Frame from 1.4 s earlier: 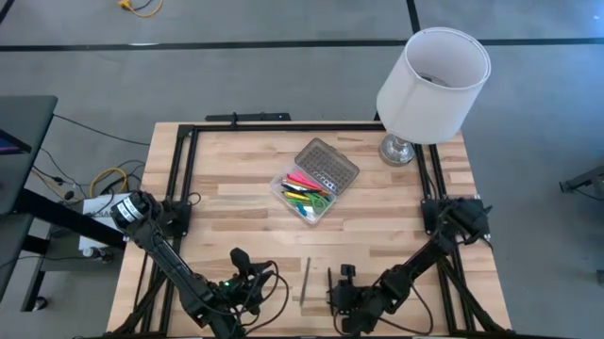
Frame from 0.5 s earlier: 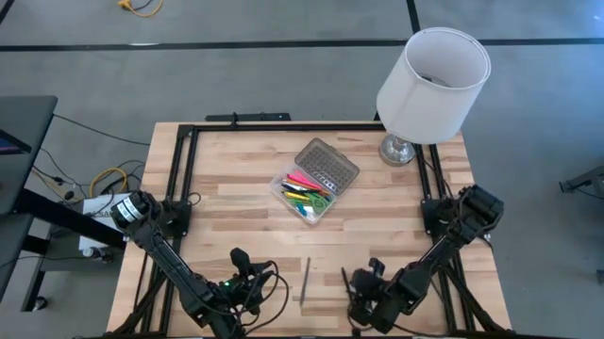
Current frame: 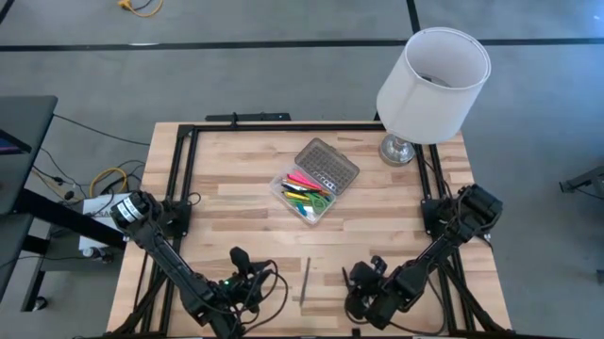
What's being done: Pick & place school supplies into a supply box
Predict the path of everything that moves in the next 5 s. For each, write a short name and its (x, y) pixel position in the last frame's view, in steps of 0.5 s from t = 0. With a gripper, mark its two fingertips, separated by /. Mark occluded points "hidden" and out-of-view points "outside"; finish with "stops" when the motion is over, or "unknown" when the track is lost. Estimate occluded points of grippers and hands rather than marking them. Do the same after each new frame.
black pen: (349, 289) (351, 288) (354, 288) (355, 287) (355, 286) (355, 286) (356, 285) (356, 284) (356, 284) (355, 282) (348, 267)
robot's right gripper: (347, 286)/(350, 280) (347, 284)/(349, 280) (349, 288)/(351, 281) (352, 289)/(353, 282) (353, 289)/(354, 282) (358, 289)/(359, 284) (358, 288)/(359, 283) (359, 286)/(359, 284) (356, 283)/(356, 283) (352, 282)/(352, 282) (348, 269)/(348, 268)

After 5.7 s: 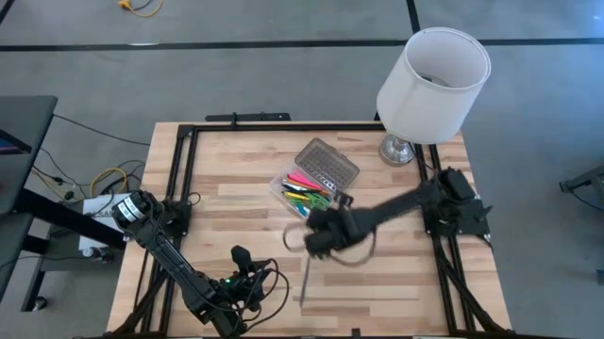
black pen: (323, 220) (301, 196) (301, 200) stops
gray pen: (305, 281) (305, 281) (305, 281) (305, 281) (305, 281) (305, 281) (304, 281) (299, 281) (291, 283) (284, 287) hidden
robot's left gripper: (270, 262)/(271, 268) (270, 262)/(271, 269) (270, 262)/(271, 269) (270, 262)/(271, 269) (293, 267)/(293, 274) (313, 268)/(313, 275) (318, 275)/(316, 282) (308, 275)/(305, 282) (300, 279)/(297, 286) (291, 293)/(288, 300) (279, 295)/(277, 303)
robot's right gripper: (323, 216)/(324, 215) (307, 191)/(307, 190) (305, 190)/(308, 186) (305, 233)/(306, 227) (339, 265)/(341, 259) (356, 294)/(357, 287) (354, 291)/(355, 284) stops

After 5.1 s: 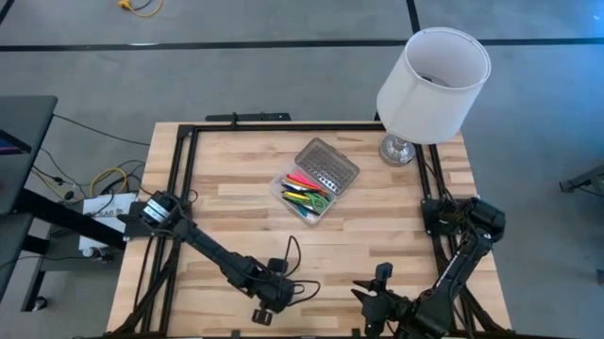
robot's left gripper: (277, 295)/(274, 303) (267, 294)/(265, 302) (261, 301)/(259, 309) (269, 306)/(267, 314) (267, 305)/(264, 313) (260, 297)/(257, 305) (249, 288)/(247, 296) (262, 290)/(261, 297) (258, 278)/(260, 285) (257, 276)/(258, 283) (245, 262)/(248, 269)

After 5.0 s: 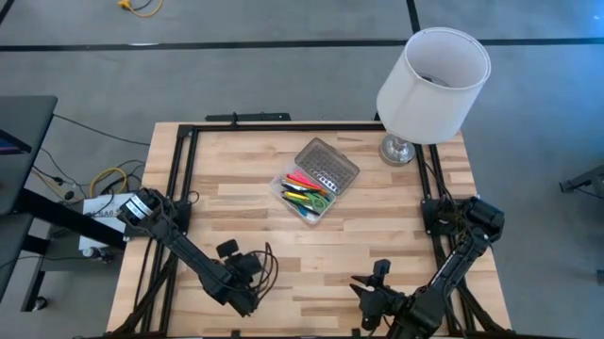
gray pen: hidden hidden hidden hidden (208, 235) (208, 235) (208, 235) (208, 235) (208, 234) (212, 235) (234, 246)
robot's left gripper: (245, 262)/(248, 269) (244, 266)/(247, 272) (240, 266)/(242, 272) (237, 265)/(238, 272) (240, 268)/(242, 274) (223, 243)/(224, 250) (214, 235)/(215, 242) (209, 230)/(211, 237) (207, 232)/(208, 238) (211, 237)/(212, 239) (234, 249)/(234, 251)

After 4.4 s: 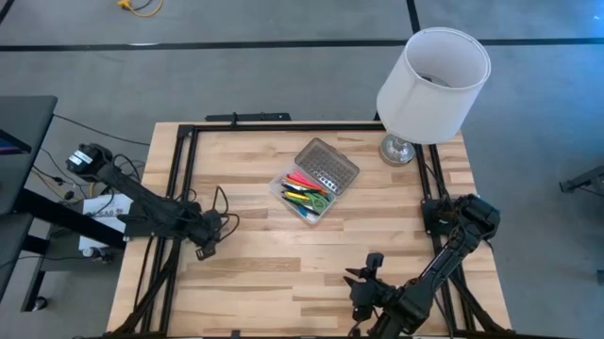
black pen: (300, 204) (300, 204) (300, 204) (300, 204) (300, 204) (300, 204) (300, 204) (300, 204) (300, 204) (301, 201) (308, 191)
gray pen: (208, 233) (229, 244) (245, 249) (251, 246) (262, 231) (279, 209) (283, 200) (286, 190) (287, 188) (298, 184) (303, 185)
robot's left gripper: (209, 236)/(210, 239) (226, 245)/(227, 247) (250, 252)/(250, 254) (263, 247)/(263, 249) (275, 231)/(275, 233) (294, 200)/(293, 201) (297, 183)/(297, 184) (299, 176)/(299, 182) (297, 181)/(297, 186) (306, 175)/(306, 179) (306, 184)/(306, 188)

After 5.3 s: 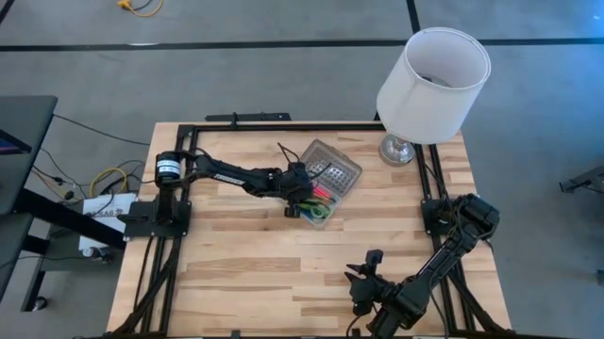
black pen: (310, 196) (307, 213) (302, 239) (290, 250) stops
gray pen: (304, 190) (301, 207) (297, 233) (287, 244) stops
clear plastic supply box with gray lid: (318, 184) (316, 200) (315, 225) (306, 235) stops
robot's left gripper: (305, 192)/(304, 197) (301, 211)/(299, 215) (297, 237)/(295, 241) (293, 246)/(290, 250) (298, 243)/(296, 247) (283, 262)/(280, 267) (267, 274)/(267, 279) (262, 267)/(263, 272) (261, 266)/(262, 271) (259, 267)/(260, 272) (261, 257)/(263, 261)
robot's right gripper: (346, 272)/(347, 265) (346, 272)/(347, 266) (346, 272)/(347, 265) (345, 270)/(346, 264) (345, 271)/(347, 264) (349, 244)/(352, 239) (355, 210)/(359, 205) (352, 193)/(355, 189) (341, 194)/(341, 188) (343, 191)/(343, 186) (343, 204)/(342, 200)

